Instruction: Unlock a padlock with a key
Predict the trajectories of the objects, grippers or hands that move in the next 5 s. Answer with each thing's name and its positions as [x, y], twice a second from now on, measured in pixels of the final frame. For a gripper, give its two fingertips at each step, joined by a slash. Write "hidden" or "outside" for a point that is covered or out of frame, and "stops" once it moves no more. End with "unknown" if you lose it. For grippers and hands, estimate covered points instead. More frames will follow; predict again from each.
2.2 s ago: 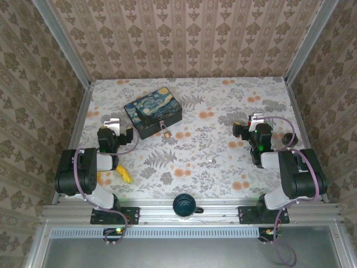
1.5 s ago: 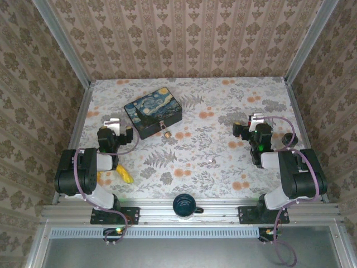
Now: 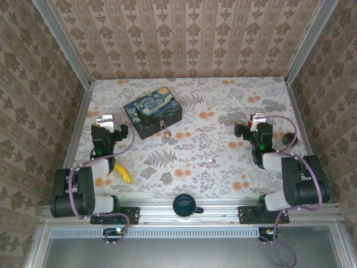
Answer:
robot's left gripper: [102, 123]/[122, 121] [96, 126]/[116, 119] [115, 129]/[135, 124] [113, 131]/[132, 125] stops
robot's right gripper: [240, 124]/[259, 124] [245, 118]/[266, 121] [228, 142]/[241, 141] [220, 156]/[230, 155] [217, 160]/[226, 159] [216, 161]/[223, 161] [212, 158]/[218, 158] [212, 160]/[217, 159] stops

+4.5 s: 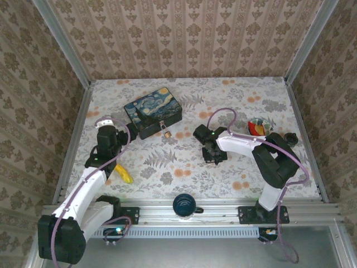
robot's left gripper: [113, 133]/[130, 125] [113, 133]/[131, 125] [113, 135]/[130, 126] [117, 133]/[134, 126] [154, 138]/[169, 137] [179, 140]/[189, 141] [185, 142]/[190, 143] [187, 141]/[192, 141] [192, 140]/[192, 140] [187, 137]/[187, 137] [184, 137]/[184, 137]
robot's right gripper: [213, 161]/[217, 160] [215, 160]/[215, 160] [215, 161]/[215, 161] [213, 157]/[213, 157] [203, 146]/[203, 146] [197, 142]/[197, 142] [196, 142]/[196, 142] [195, 141]/[195, 141] [195, 141]/[195, 141] [192, 138]/[192, 138] [190, 136]/[190, 137]

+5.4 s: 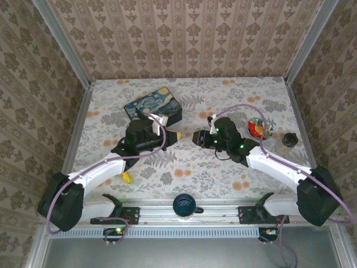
small silver key: [182, 136] [183, 143] [184, 144] [184, 144] [184, 143] [184, 143] [185, 141] [186, 137] [190, 131] [198, 134] [196, 139]
robot's left gripper: [181, 134]/[181, 134] [181, 142]/[181, 142] [183, 144]/[183, 144] [183, 141]/[183, 141] [182, 140]/[182, 140] [182, 140]/[182, 140] [180, 137]/[181, 139] [173, 129]/[177, 134] [163, 123]/[173, 132] [169, 131]/[179, 152] [175, 134]/[183, 156]
robot's right gripper: [193, 137]/[198, 138] [187, 143]/[192, 140] [186, 145]/[189, 142] [185, 145]/[186, 143] [185, 144]/[185, 144] [185, 144]/[185, 144] [186, 145]/[186, 145] [190, 139]/[190, 139] [194, 134]/[194, 134] [198, 137]/[199, 138] [197, 142]/[198, 142]

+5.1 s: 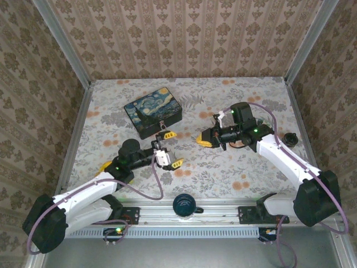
small silver key: [196, 140] [196, 140] [195, 142] [195, 144] [195, 144] [195, 144] [195, 144] [195, 145] [190, 143] [177, 140] [167, 144]
robot's left gripper: [177, 136]/[183, 158] [183, 143]/[186, 160] [182, 131]/[186, 146] [190, 133]/[191, 142] [193, 138]/[193, 145] [194, 141]/[194, 145] [196, 141]/[196, 146] [196, 143]/[196, 144] [192, 145]/[192, 145] [174, 140]/[174, 140] [164, 145]/[164, 145]
robot's right gripper: [197, 142]/[198, 142] [197, 142]/[198, 142] [198, 146]/[198, 147] [198, 146]/[198, 146] [197, 146]/[198, 147] [197, 146]/[198, 147] [197, 146]/[197, 147] [197, 147]/[197, 147] [194, 137]/[199, 145] [203, 128]/[210, 130] [188, 140]/[195, 136]

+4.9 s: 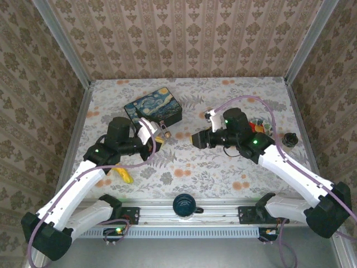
small silver key: [166, 143] [170, 149] [172, 150] [171, 150] [172, 147] [176, 141] [175, 140] stops
robot's left gripper: [163, 143]/[163, 143] [168, 151]/[168, 151] [170, 153]/[170, 153] [170, 153]/[170, 153] [164, 145]/[169, 160] [151, 136]/[164, 148] [164, 133]/[170, 140] [170, 137]/[172, 141] [173, 135]/[174, 138] [174, 137]/[174, 138] [174, 138]/[174, 138]
robot's right gripper: [191, 139]/[198, 135] [176, 145]/[180, 139] [173, 149]/[175, 145] [171, 149]/[172, 146] [174, 146]/[174, 146] [177, 141]/[178, 141] [178, 140]/[178, 140] [178, 136]/[178, 136] stops

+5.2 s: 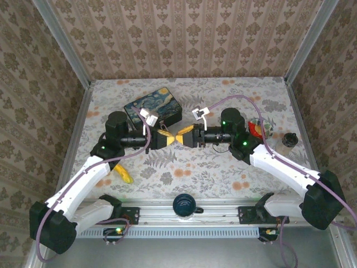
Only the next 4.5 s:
robot's left gripper: [174, 138]/[174, 138] [176, 143]/[176, 143] [175, 144]/[175, 144] [174, 144]/[174, 144] [173, 143]/[173, 143] [172, 142]/[172, 142] [173, 141]/[173, 141] [173, 141]/[173, 141] [172, 140]/[172, 140] [167, 130]/[171, 140]
robot's right gripper: [177, 138]/[179, 134] [178, 142]/[179, 135] [174, 147]/[174, 143] [175, 146]/[175, 144] [176, 143]/[176, 142] [177, 142]/[177, 142] [176, 140]/[176, 138] [175, 141]/[175, 138] [176, 140]/[176, 139] [178, 140]/[178, 140]

